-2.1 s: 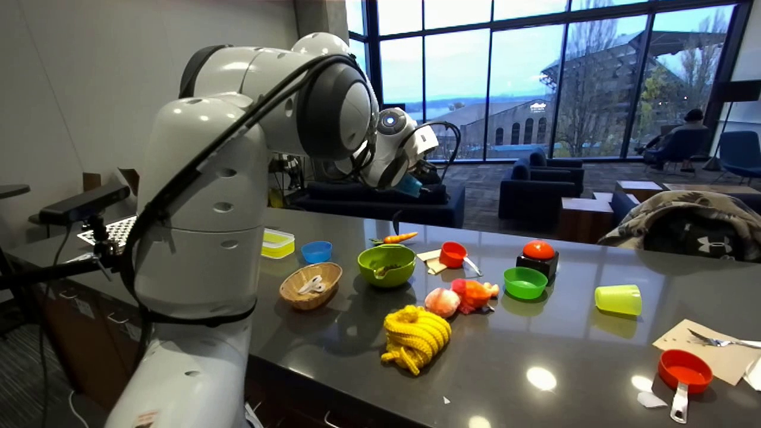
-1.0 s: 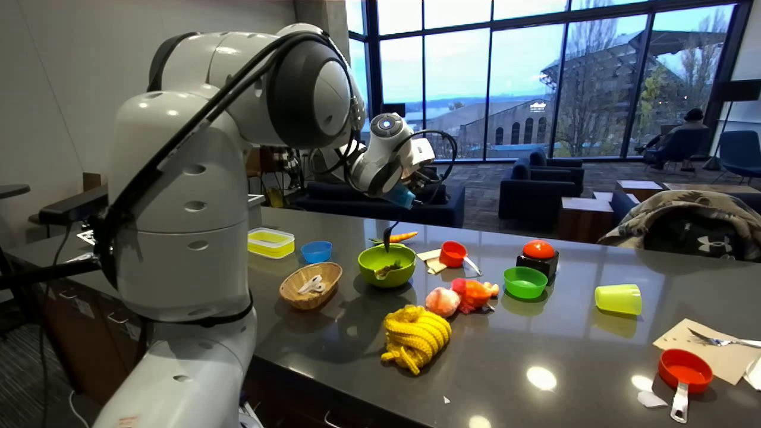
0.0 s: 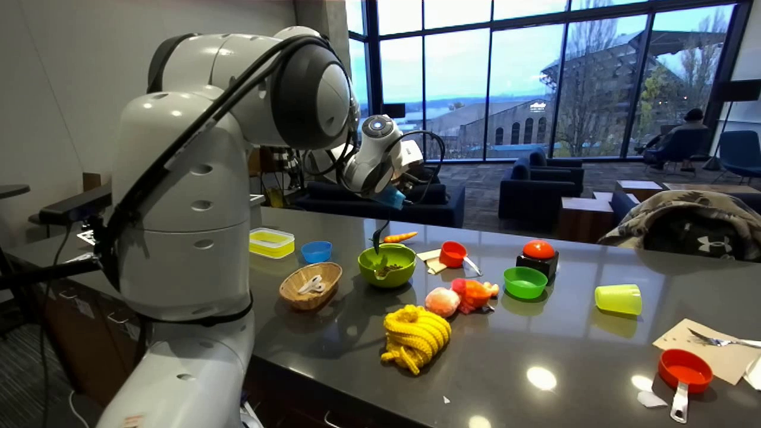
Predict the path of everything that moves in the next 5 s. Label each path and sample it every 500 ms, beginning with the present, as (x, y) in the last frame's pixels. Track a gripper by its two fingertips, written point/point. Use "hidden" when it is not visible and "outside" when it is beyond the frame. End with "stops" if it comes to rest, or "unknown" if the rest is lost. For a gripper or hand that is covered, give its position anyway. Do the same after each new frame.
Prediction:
black spoon with blue grip: (386, 220) (381, 226) (379, 231) (380, 236) (380, 238) (381, 239) (383, 240) (391, 242) (400, 243) (406, 243) (411, 244)
gripper: (397, 195)/(396, 194) (390, 202)/(389, 201) (387, 208)/(386, 207) (387, 214)/(386, 213) (390, 220)/(389, 220) (385, 219)/(384, 219) (390, 222)/(389, 221) (400, 224)/(399, 224) (409, 218)/(408, 218) (412, 218)/(411, 217) (422, 219)/(421, 219)

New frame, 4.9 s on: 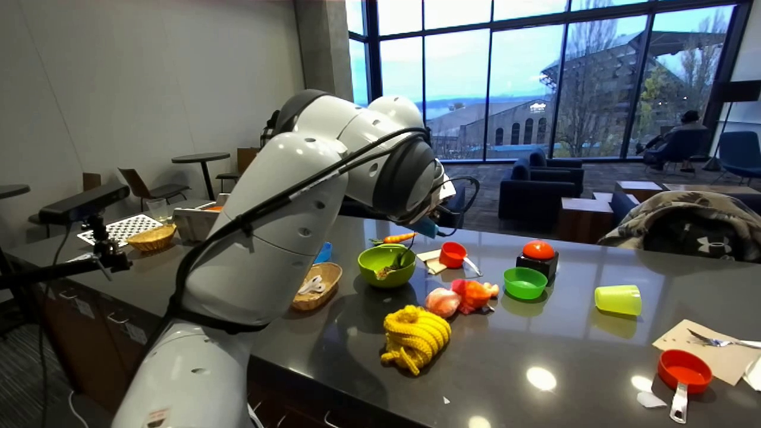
black spoon with blue grip: (411, 244) (408, 246) (405, 248) (398, 249) (383, 247) (383, 245) (383, 243) (392, 244) (398, 242) (407, 239) (405, 237)
gripper: (420, 219)/(419, 219) (423, 225)/(422, 224) (417, 230)/(416, 230) (405, 230)/(404, 229) (388, 227)/(387, 227) (387, 225)/(386, 225) (389, 221)/(388, 221) (392, 224)/(391, 224) (406, 216)/(405, 216) (419, 213)/(418, 212) (423, 211)/(422, 210)

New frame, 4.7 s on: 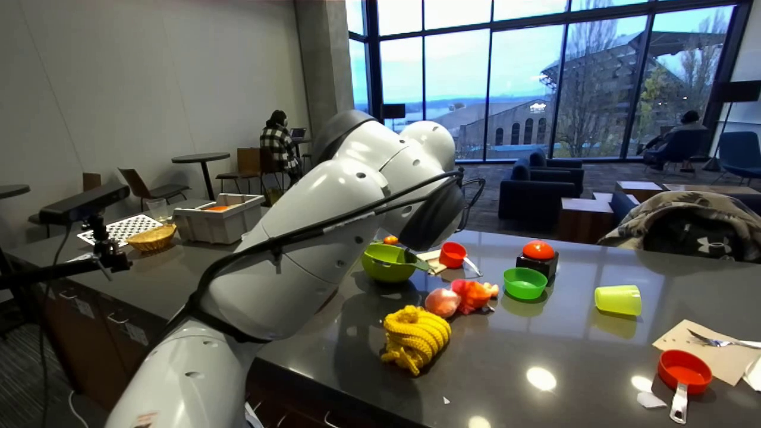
black spoon with blue grip: (410, 238) (402, 236) (394, 234) (393, 237) (398, 241) (402, 245) (405, 245) (400, 244) (394, 244) (398, 246) (402, 248)
gripper: (423, 212)/(422, 212) (417, 208)/(416, 207) (399, 204)/(398, 204) (398, 212)/(397, 212) (399, 221)/(398, 221) (405, 224)/(404, 224) (412, 225)/(411, 224) (414, 219)/(413, 219) (402, 219)/(401, 219) (407, 225)/(406, 224) (415, 232)/(414, 232)

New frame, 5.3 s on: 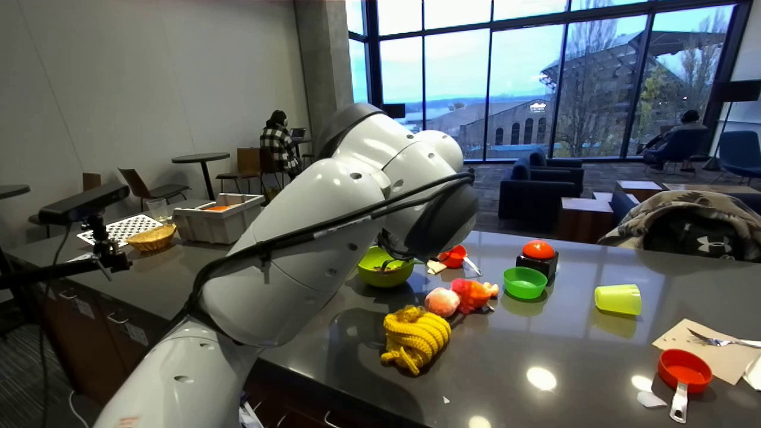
black spoon with blue grip: (405, 250) (416, 247) (417, 246) (404, 245) (396, 247) (401, 251) (407, 253) (405, 250) (402, 246) (397, 243) (389, 244)
gripper: (416, 232)/(415, 232) (427, 226)/(426, 226) (424, 222)/(424, 222) (407, 220)/(406, 220) (399, 223)/(398, 223) (412, 231)/(411, 231) (420, 234)/(419, 233) (431, 231)/(430, 231) (422, 222)/(421, 222) (400, 218)/(399, 218) (391, 222)/(390, 222)

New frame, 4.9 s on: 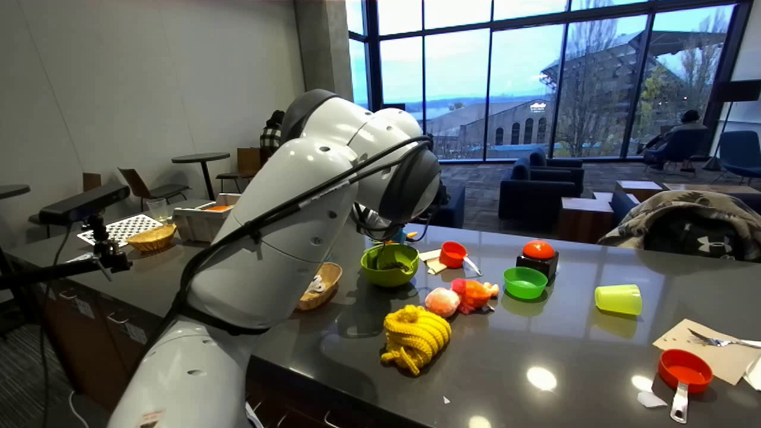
green bowl with spout: (389, 265) (379, 262) stops
gripper: (390, 221)/(389, 220) (403, 228)/(402, 227) (411, 228)/(410, 227) (401, 214)/(400, 214) (391, 211)/(390, 210) (384, 215)/(383, 215) (402, 223)/(401, 223) (392, 217)/(391, 217) (380, 211)/(379, 211) (384, 221)/(383, 221) (405, 221)/(404, 221)

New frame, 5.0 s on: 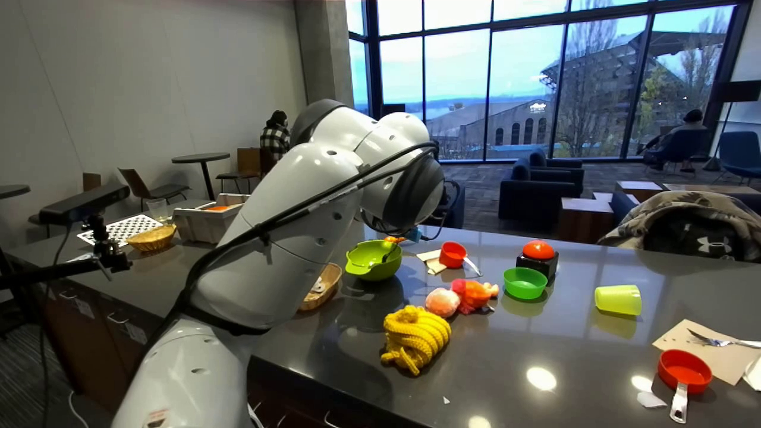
black spoon with blue grip: (397, 241) (398, 237) (386, 237) (382, 238) (386, 243) (394, 245) (395, 242) (392, 238) (383, 239) (378, 237) (374, 235)
gripper: (405, 221)/(404, 221) (406, 213)/(405, 213) (391, 215)/(390, 214) (386, 219)/(385, 218) (391, 224)/(390, 223) (404, 228)/(403, 227) (400, 222)/(399, 222) (399, 218)/(398, 218) (391, 216)/(390, 216) (383, 217)/(382, 217) (378, 213)/(377, 213)

